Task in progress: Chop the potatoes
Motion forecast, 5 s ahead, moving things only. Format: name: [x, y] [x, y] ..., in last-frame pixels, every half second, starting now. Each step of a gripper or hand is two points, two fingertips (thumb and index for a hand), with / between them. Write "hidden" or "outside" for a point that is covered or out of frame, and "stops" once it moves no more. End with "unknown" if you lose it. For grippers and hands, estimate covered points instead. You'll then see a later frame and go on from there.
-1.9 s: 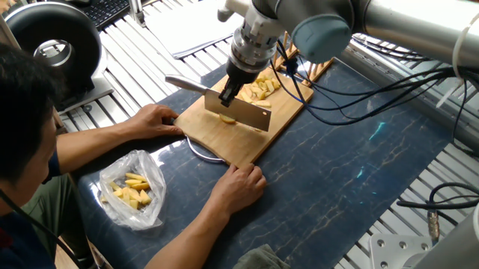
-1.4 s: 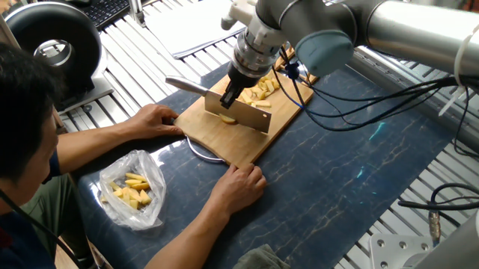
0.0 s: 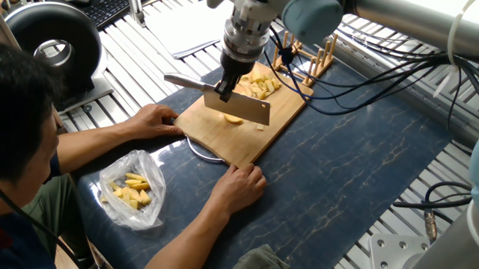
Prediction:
steel cleaver: [226, 101] [227, 102] [227, 104] [227, 105] [228, 106] [228, 108] [236, 102] [230, 98] [227, 96] [224, 91] [222, 87]
hand on the left: [183, 132]/[180, 117] [183, 132]/[180, 117] [183, 132]/[180, 117] [183, 132]/[180, 117] [183, 132]/[180, 117] [183, 132]/[180, 117] [183, 132]/[180, 117] [183, 132]/[180, 117] [174, 132]/[178, 115] [188, 124]/[192, 112] [178, 107]/[186, 92]
gripper: [224, 100]/[224, 99] [225, 102]/[225, 101] [225, 102]/[225, 102] [227, 103]/[227, 103] [229, 105]/[229, 104] [231, 106]/[231, 105] [235, 103]/[235, 103] [228, 97]/[228, 97] [224, 94]/[224, 94] [221, 90]/[221, 90] [220, 86]/[220, 86]

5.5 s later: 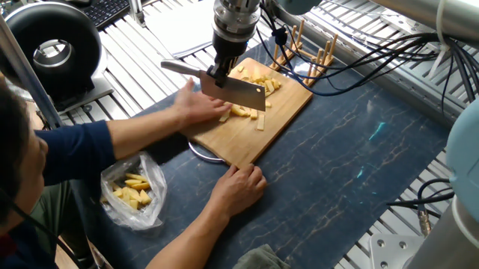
steel cleaver: [222, 87] [220, 85] [220, 84] [219, 83] [220, 82] [220, 80] [222, 76] [223, 74] [228, 70] [233, 64] [238, 59]
hand on the left: [191, 78]/[223, 100] [199, 85]/[225, 101] [186, 108]/[196, 107] [179, 120]/[182, 113] [175, 125]/[178, 118] stops
hand on the right: [232, 166]/[249, 164] [232, 166]/[249, 164] [232, 166]/[249, 164] [232, 166]/[249, 165] [231, 167]/[248, 165] [231, 167]/[247, 166] [231, 167]/[246, 166] [214, 104]/[234, 108] [213, 120]/[231, 124] [217, 155]/[229, 159] [220, 190]/[227, 194]
gripper: [219, 85]/[219, 85] [217, 85]/[217, 84] [216, 84]/[216, 84] [216, 83]/[216, 83] [217, 82]/[217, 81] [215, 79]/[215, 79] [216, 75]/[216, 75] [219, 72]/[219, 72] [218, 71]/[219, 71] [220, 68]/[220, 68] [232, 58]/[232, 57]

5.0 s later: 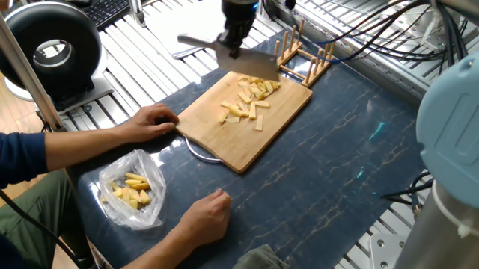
steel cleaver: [238, 59] [259, 52] [268, 49] [264, 51] [262, 52] [262, 51] [263, 49] [267, 44] [282, 33] [294, 30] [296, 32]
gripper: [232, 58]/[232, 57] [253, 51]/[254, 50] [262, 49]/[262, 49] [259, 50]/[260, 49] [257, 50]/[257, 50] [256, 52]/[256, 51] [257, 46]/[258, 46] [259, 43]/[259, 43] [277, 31]/[277, 31] [290, 28]/[290, 27] [290, 31]/[290, 31]

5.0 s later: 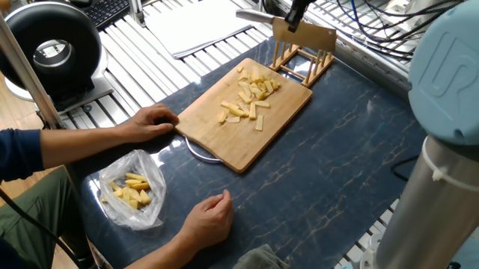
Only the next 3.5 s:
steel cleaver: [296, 32] [294, 39] [293, 46] [293, 51] [293, 55] [294, 56] stops
gripper: [290, 32]/[290, 31] [288, 39]/[289, 38] [288, 48]/[288, 47] [288, 51]/[289, 50] [287, 56]/[291, 47] [287, 57]/[290, 48] [297, 55]/[300, 45] [308, 41]/[308, 41]

